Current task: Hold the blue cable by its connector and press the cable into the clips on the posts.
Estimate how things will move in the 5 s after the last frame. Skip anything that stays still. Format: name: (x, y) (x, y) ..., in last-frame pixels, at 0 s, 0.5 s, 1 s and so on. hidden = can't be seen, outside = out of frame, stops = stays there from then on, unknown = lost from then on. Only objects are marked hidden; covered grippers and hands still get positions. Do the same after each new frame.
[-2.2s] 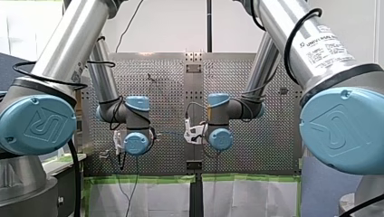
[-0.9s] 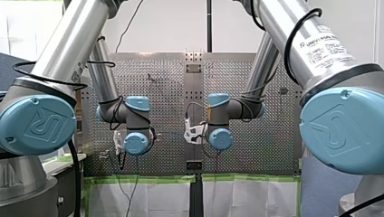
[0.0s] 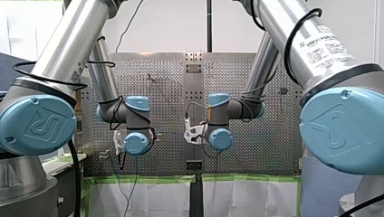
blue cable: (137, 169) (137, 169) (137, 169) (137, 169) (137, 169) (132, 173) (131, 175) (131, 176) (129, 173) (126, 164) (124, 155)
robot's left gripper: (151, 132) (151, 132) (151, 132) (151, 132) (151, 132) (147, 146) (146, 147) (146, 147) (145, 146) (141, 136) (138, 122)
robot's right gripper: (205, 129) (205, 129) (205, 129) (205, 129) (205, 129) (205, 129) (203, 133) (208, 146) (206, 140) (198, 116) (195, 108)

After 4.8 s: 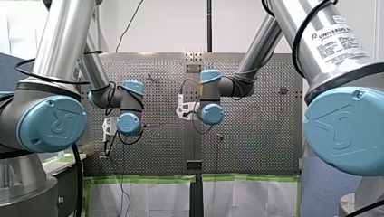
blue cable: (124, 158) (123, 151) (122, 143) (120, 135) (122, 134) (124, 132) (125, 132) (125, 131) stops
robot's left gripper: (139, 127) (137, 111) (135, 94) (137, 83) (137, 79) (140, 82) (141, 82) (141, 79) stops
robot's right gripper: (196, 109) (193, 104) (188, 96) (182, 87) (182, 80) (181, 80) (184, 78) (185, 78) (183, 74) (182, 76) (184, 78)

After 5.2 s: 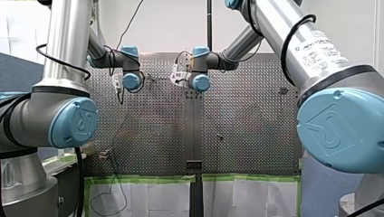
blue cable: (121, 129) (121, 130) (119, 130) (122, 131) (126, 131) stops
robot's left gripper: (141, 76) (138, 80) (139, 78) (139, 86) (137, 91) (137, 84) (143, 79) (145, 76) (146, 76) (148, 76) (155, 71)

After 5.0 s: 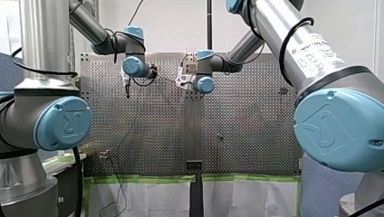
robot's left gripper: (155, 71) (159, 74) (162, 71) (164, 77) stops

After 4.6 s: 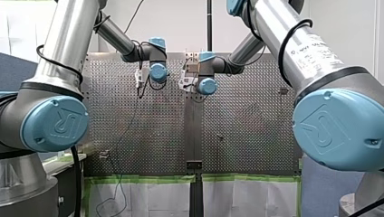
robot's left gripper: (162, 77) (162, 77) (162, 78) (162, 78) (167, 80) (172, 98) (173, 103) (177, 114) (185, 126) (196, 130) (200, 132)
robot's right gripper: (193, 85) (193, 86) (193, 86) (193, 86) (197, 92) (206, 105) (212, 117) (217, 123) (223, 126) (231, 135) (234, 138)

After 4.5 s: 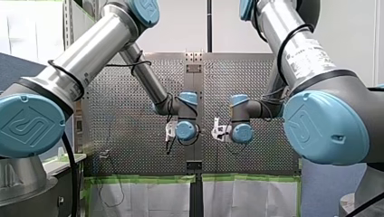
blue cable: (129, 135) (130, 135) (132, 135) (133, 135) (140, 134) stops
robot's left gripper: (196, 130) (200, 132) (207, 130) (209, 140) (212, 141) (212, 143) (212, 144) (215, 142) (216, 139) stops
robot's right gripper: (231, 135) (234, 138) (238, 141) (237, 140) (241, 142) (242, 141) (244, 141) (244, 140) (250, 138) stops

